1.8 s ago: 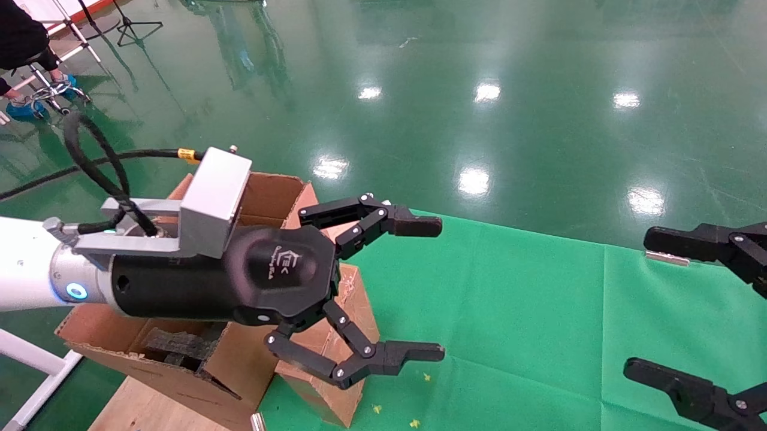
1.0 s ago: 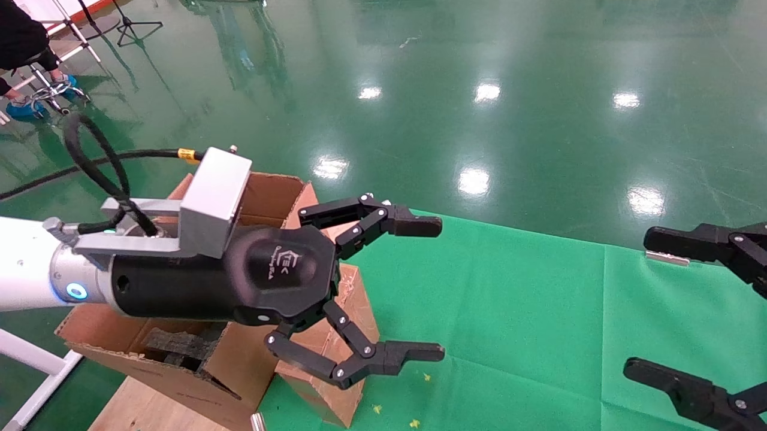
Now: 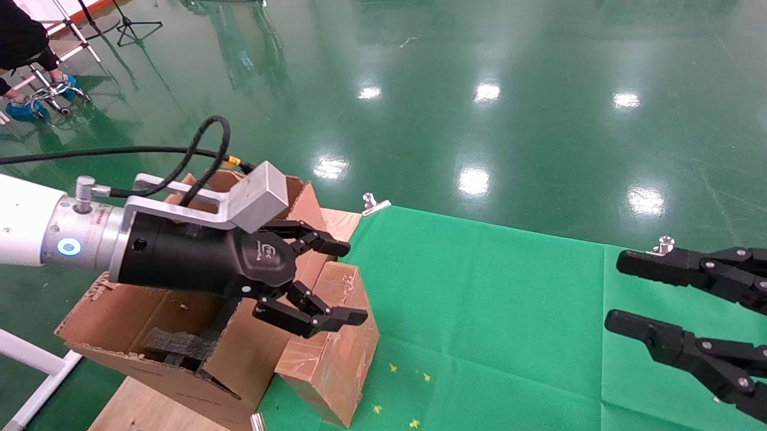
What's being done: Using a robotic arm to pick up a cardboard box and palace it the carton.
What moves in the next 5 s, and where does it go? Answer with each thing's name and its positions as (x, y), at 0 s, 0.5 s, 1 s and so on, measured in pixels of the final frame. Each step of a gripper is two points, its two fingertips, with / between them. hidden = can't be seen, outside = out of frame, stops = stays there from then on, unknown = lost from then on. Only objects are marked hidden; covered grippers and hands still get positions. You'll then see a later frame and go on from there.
small taped cardboard box: (330, 344) (330, 344) (330, 344) (330, 344) (330, 344) (330, 344) (331, 346) (356, 311) (270, 203) (176, 149) (143, 224)
robot's left gripper: (365, 312)/(356, 253) (355, 309)/(340, 263) (352, 305)/(324, 274) (349, 339)/(318, 308) (346, 354)/(315, 321) (346, 352)/(317, 323) (344, 348)/(325, 329) (354, 282)/(347, 276) (271, 120)/(265, 117) (157, 154)/(151, 152) (130, 216)/(124, 214)
robot's right gripper: (735, 361)/(743, 297) (729, 336)/(732, 316) (729, 329)/(730, 322) (729, 329)/(730, 322) (729, 329)/(730, 322) (730, 343)/(735, 310) (742, 375)/(752, 289) (761, 402)/outside (766, 409)/outside stops

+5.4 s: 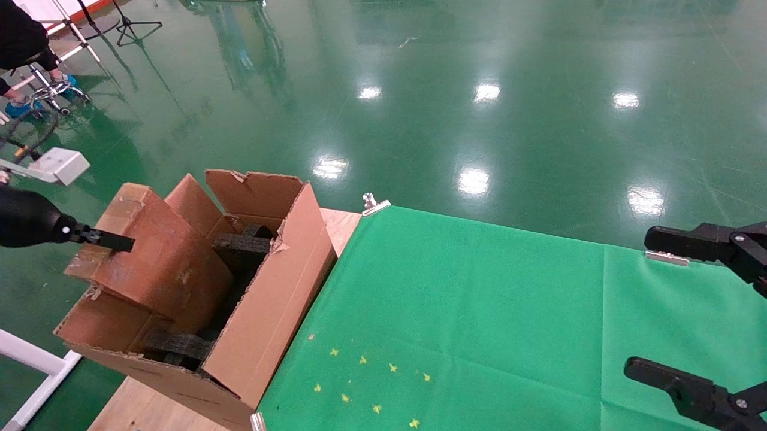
small taped cardboard box: (153, 260) (158, 268) (165, 272) (173, 282) (183, 291) (193, 299) (206, 309) (216, 316) stops
robot's left gripper: (134, 241)/(129, 239) (136, 252)/(131, 251) (148, 263)/(144, 262) (167, 277)/(163, 276) (180, 290)/(176, 289) (183, 295)/(179, 293) (184, 288)/(172, 284) (196, 257)/(171, 250) (230, 169)/(201, 173) (259, 120)/(245, 141) (290, 132)/(275, 142)

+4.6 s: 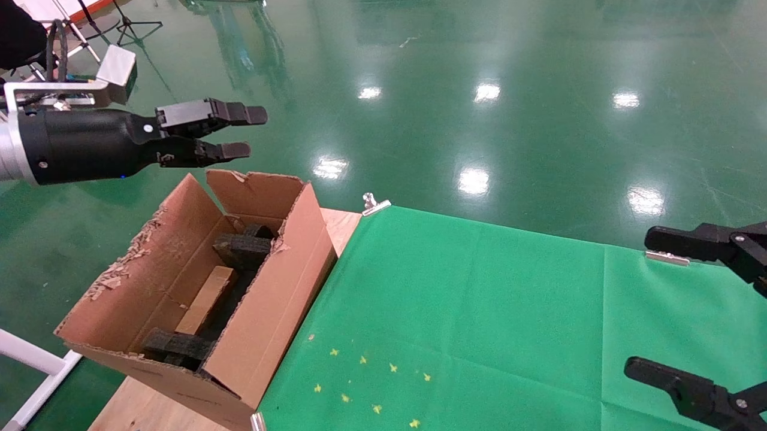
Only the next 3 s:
robot's left gripper: (262, 119)/(249, 140) (300, 137)/(285, 144) (348, 173)/(334, 155) (391, 228)/(381, 179) (428, 314)/(426, 222) (440, 353)/(441, 243) (438, 344)/(438, 238)

